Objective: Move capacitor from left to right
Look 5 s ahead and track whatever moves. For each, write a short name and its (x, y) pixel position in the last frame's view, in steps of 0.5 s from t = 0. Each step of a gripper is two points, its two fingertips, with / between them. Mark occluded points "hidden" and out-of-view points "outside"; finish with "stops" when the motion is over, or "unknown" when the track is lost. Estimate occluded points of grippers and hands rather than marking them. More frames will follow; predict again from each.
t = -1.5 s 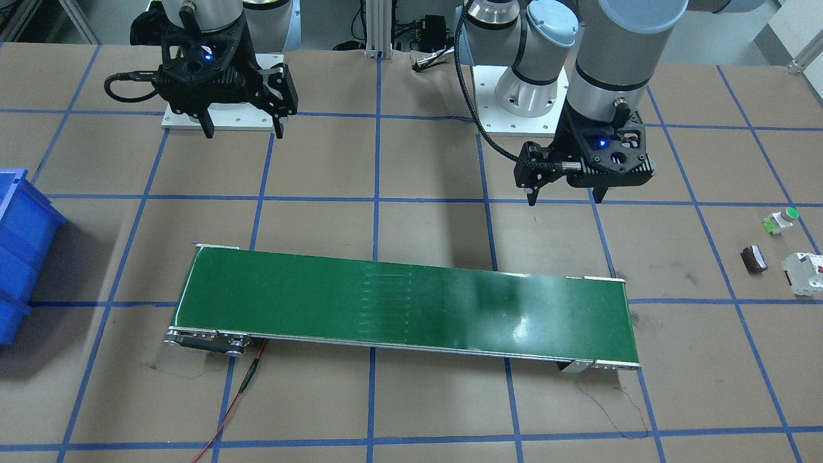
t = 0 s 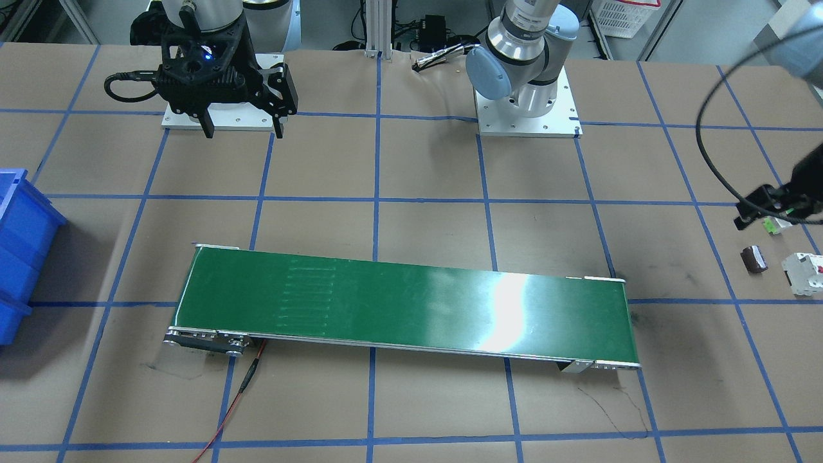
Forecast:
dark cylindrical capacitor: (754, 258) (754, 258) (754, 258) (754, 258) (754, 258) (754, 258) (763, 258) (774, 257) (785, 256) (724, 279) (663, 303)
robot's left gripper: (787, 219)/(738, 225) (789, 236)/(748, 243) (780, 245)/(743, 251) (773, 246)/(737, 251) (773, 240)/(737, 246) (769, 246)/(737, 252) (770, 252)/(742, 257) (764, 254)/(750, 256) (790, 251)/(773, 251) (738, 265)/(716, 262) (666, 305)/(646, 300)

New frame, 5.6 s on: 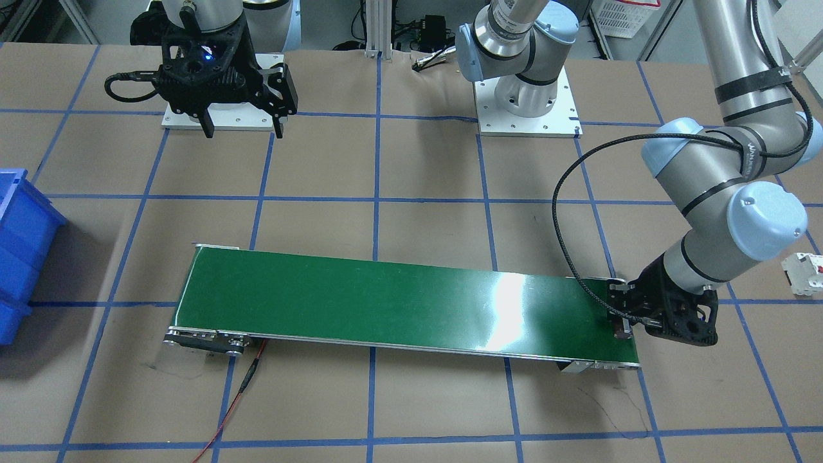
dark cylindrical capacitor: (621, 324) (595, 323) (569, 322) (543, 321) (521, 319) (497, 316) (473, 314) (449, 312) (424, 310) (399, 308) (375, 306)
robot's left gripper: (625, 320)/(608, 317) (623, 319)/(597, 316) (636, 286)/(578, 283) (625, 235)/(562, 230) (612, 221)/(553, 214) (606, 214)/(548, 211) stops
robot's right gripper: (280, 137)/(217, 137) (281, 138)/(217, 138) (289, 181)/(225, 183) (297, 230)/(237, 232) (271, 262)/(214, 266) (269, 270)/(216, 275) (274, 274)/(222, 279) (274, 278)/(222, 282) stops

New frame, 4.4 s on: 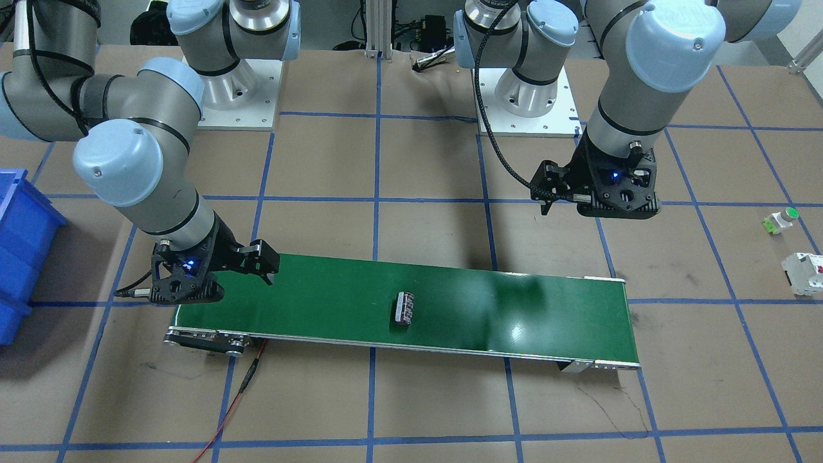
dark cylindrical capacitor: (404, 309) (379, 307) (354, 304) (331, 303) (307, 301) (282, 299) (249, 297) (172, 290) (96, 282) hidden hidden
robot's right gripper: (274, 280)/(222, 285) (273, 283)/(221, 287) (273, 285)/(222, 287) (274, 290)/(224, 290) (276, 301)/(227, 298) (289, 303)/(242, 298) (287, 303)/(244, 299) (249, 298)/(229, 296) (175, 291)/(155, 290) (6, 270)/outside outside

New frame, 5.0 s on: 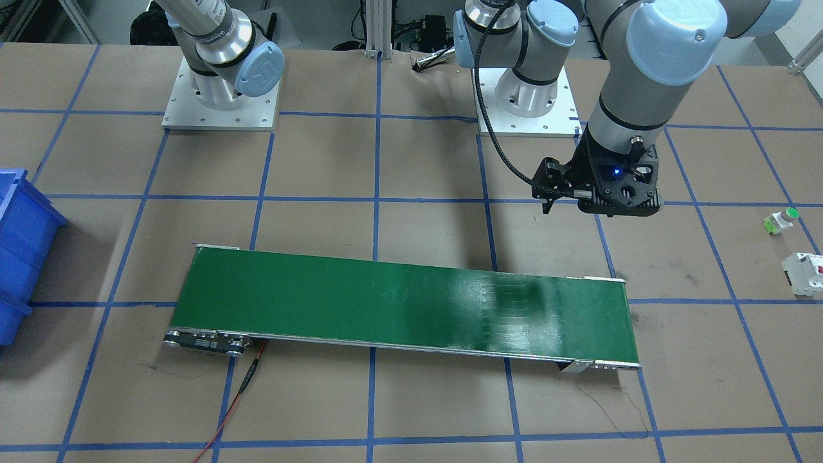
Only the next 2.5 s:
robot's right gripper: outside outside (7, 215)/outside (139, 183)/(72, 187) (231, 177)/(165, 179) (246, 175)/(180, 178)

